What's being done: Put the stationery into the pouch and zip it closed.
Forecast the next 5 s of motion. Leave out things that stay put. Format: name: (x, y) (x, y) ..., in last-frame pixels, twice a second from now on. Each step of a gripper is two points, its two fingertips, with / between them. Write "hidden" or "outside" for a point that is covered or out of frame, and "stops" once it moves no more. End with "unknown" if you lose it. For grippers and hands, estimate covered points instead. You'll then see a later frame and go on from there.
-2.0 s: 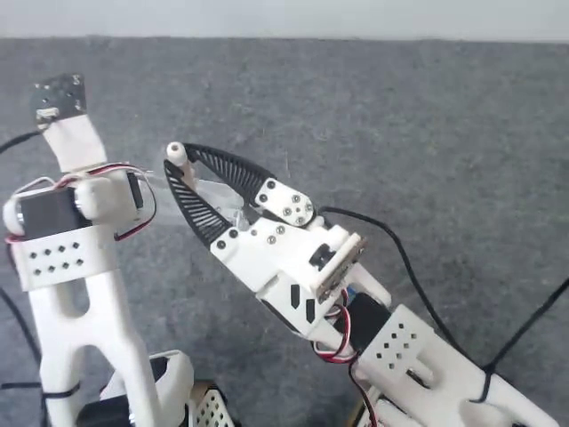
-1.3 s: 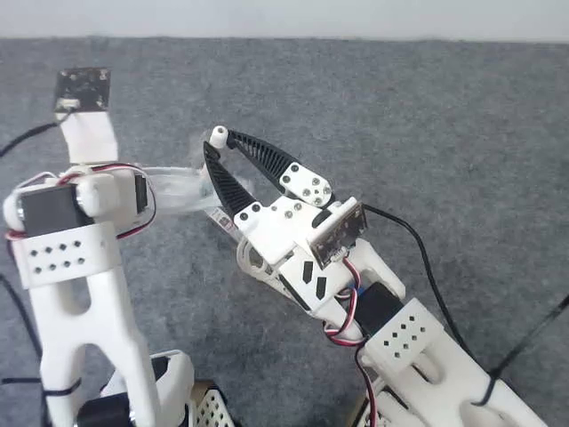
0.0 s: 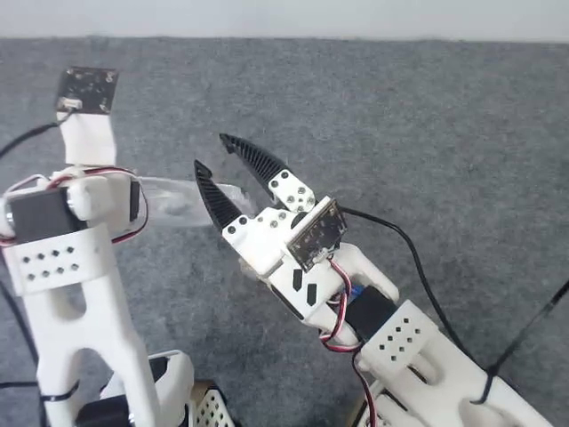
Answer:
translucent zipper pouch: (178, 202) (174, 202) (169, 200) (161, 200) (153, 200) (147, 200) stops
beige pen with white end: (178, 203) (173, 206) (164, 204) (153, 203) (141, 202) (132, 202) stops
blue and black pen: (327, 273) hidden hidden hidden hidden (327, 273) (326, 273) (324, 273) (322, 268) (323, 252) (313, 226)
left gripper: (116, 203)/(116, 194) (116, 203)/(115, 194) (109, 204)/(108, 195) (102, 206)/(101, 197) (95, 208)/(93, 199) (89, 209)/(86, 200) stops
right gripper: (196, 160)/(220, 134) (198, 181)/(220, 154) (238, 192)/(259, 167) (252, 213)/(274, 189) (266, 233)/(289, 211) (276, 252)/(300, 230) (275, 256)/(294, 237) (278, 252)/(289, 240) (282, 239)/(294, 228) (286, 215)/(299, 203) (279, 180)/(297, 171)

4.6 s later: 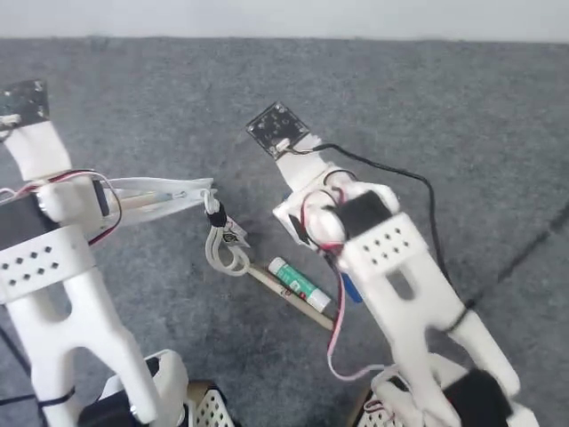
blue and black pen: (324, 249) (309, 221) (270, 203) (215, 177) (185, 156) (152, 168) (137, 181) (140, 190) (157, 202) (161, 206) (146, 202)
right gripper: (286, 210)/(300, 197) (278, 173)/(296, 164) (247, 152)/(267, 143) (197, 131)/(219, 120) (169, 118)/(191, 105) (124, 139)/(143, 124) (101, 157)/(117, 142) (100, 170)/(115, 156) (120, 188)/(132, 175) (136, 202)/(148, 184) (147, 210)/(164, 178)

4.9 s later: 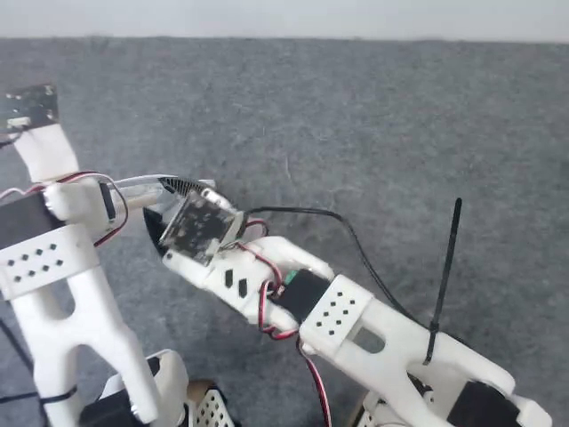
translucent zipper pouch: (149, 199) (148, 197) (148, 203) (148, 202) (132, 199) (113, 196) (105, 197) stops
beige pen with white end: (134, 202) (132, 198) (132, 198) (132, 197) (116, 197) (99, 198) (91, 200) stops
blue and black pen: (149, 201) (133, 206) (133, 206) (133, 206) (118, 207) (99, 210) (90, 213) stops
left gripper: (94, 210)/(92, 201) (92, 210)/(90, 201) (92, 210)/(90, 201) (92, 210)/(89, 201) (78, 212)/(74, 203) (62, 215)/(58, 207) (55, 218)/(51, 210) stops
right gripper: (144, 208)/(159, 179) (157, 215)/(184, 173) (165, 207)/(197, 159) (208, 206)/(222, 185) (230, 229)/(245, 209) (232, 243)/(249, 223) (227, 247)/(246, 228) (229, 246)/(249, 226) (234, 243)/(255, 223) (239, 242)/(260, 222) (250, 243)/(272, 222)

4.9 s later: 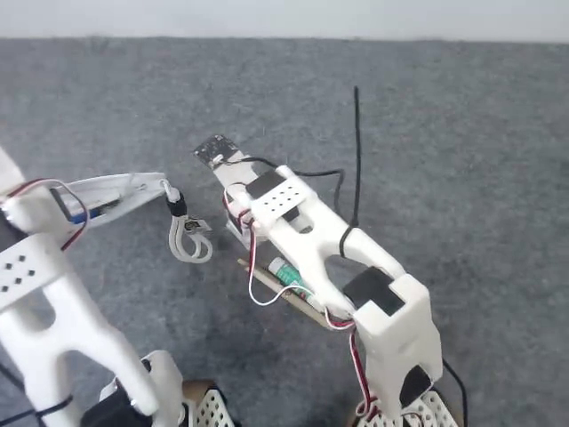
translucent zipper pouch: (105, 198) (105, 198) (104, 198) (108, 198) (129, 192) (156, 183) (157, 184) (159, 184) stops
blue and black pen: (90, 213) (90, 213) (89, 213) (93, 212) (117, 200) (145, 186) (147, 186) (149, 186) (148, 187) stops
pale purple eraser: hidden hidden (281, 244) (282, 246) (285, 246) hidden hidden (265, 176) (239, 175) (206, 174) (180, 173)
left gripper: (55, 219)/(51, 211) (55, 219)/(51, 211) (55, 219)/(51, 211) (58, 218)/(54, 209) (75, 210)/(72, 202) (102, 202)/(99, 193) (104, 201)/(101, 193) (106, 201)/(104, 192) stops
right gripper: (246, 242)/(268, 222) (261, 245)/(283, 224) (259, 241)/(278, 224) (262, 241)/(278, 225) (265, 238)/(281, 222) (259, 223)/(277, 207) (252, 200)/(273, 185) (245, 176)/(270, 162) (218, 171)/(241, 155) (185, 169)/(206, 153) (159, 169)/(177, 151)

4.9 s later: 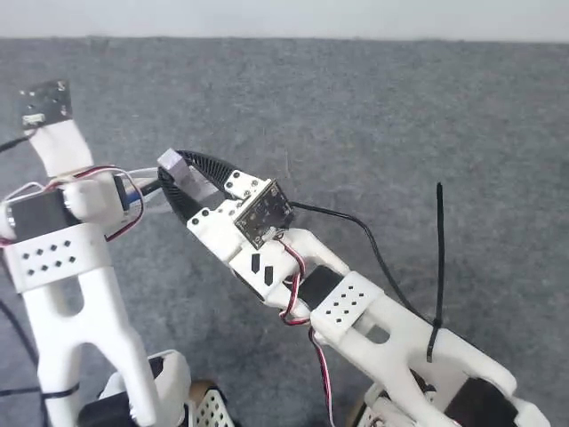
translucent zipper pouch: (160, 188) (160, 187) (160, 187) (160, 187) (161, 188) (161, 189) (158, 191) (149, 194) stops
blue and black pen: (146, 189) (146, 190) (146, 190) (144, 191) (140, 193) (139, 193) (134, 194) (123, 197) stops
pale purple eraser: (180, 173) (178, 175) (180, 179) (184, 184) (183, 189) hidden hidden hidden hidden hidden hidden
left gripper: (108, 203)/(106, 194) (108, 203)/(106, 194) (108, 203)/(106, 194) (108, 203)/(106, 194) (108, 204)/(106, 195) (108, 205)/(106, 196) (103, 207)/(101, 198) (93, 209)/(90, 201) stops
right gripper: (159, 168)/(178, 150) (157, 171)/(176, 155) (158, 175)/(179, 155) (165, 180)/(189, 153) (176, 187)/(199, 161) (199, 207)/(241, 163) (226, 240)/(273, 196) (234, 256)/(280, 217) (253, 274)/(291, 238) (273, 285)/(303, 255) (280, 286)/(301, 264)

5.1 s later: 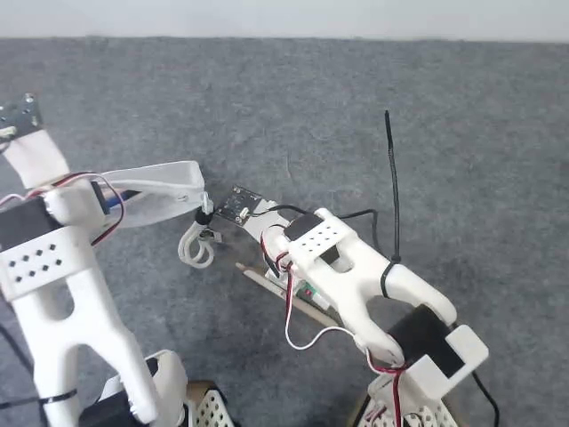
translucent zipper pouch: (145, 195) (145, 195) (145, 194) (155, 190) (177, 184) (197, 183) stops
blue and black pen: (119, 198) (119, 198) (119, 198) (130, 193) (151, 187) (169, 188) stops
green and white glue stick: (300, 286) (299, 285) (298, 279) hidden (261, 232) (250, 201) (233, 180) (213, 165) (210, 174) (215, 187) (217, 193)
left gripper: (89, 211)/(85, 202) (89, 211)/(85, 202) (90, 210)/(86, 202) (102, 206)/(98, 197) (125, 199)/(123, 190) (143, 197)/(142, 189) stops
right gripper: (281, 286)/(300, 265) (281, 284)/(296, 266) (271, 272)/(288, 254) (253, 257)/(272, 239) (239, 231)/(261, 212) (226, 197)/(252, 177) (210, 173)/(240, 153) (193, 157)/(221, 139) (192, 170)/(215, 151) (198, 182)/(224, 156) (204, 182)/(244, 141)

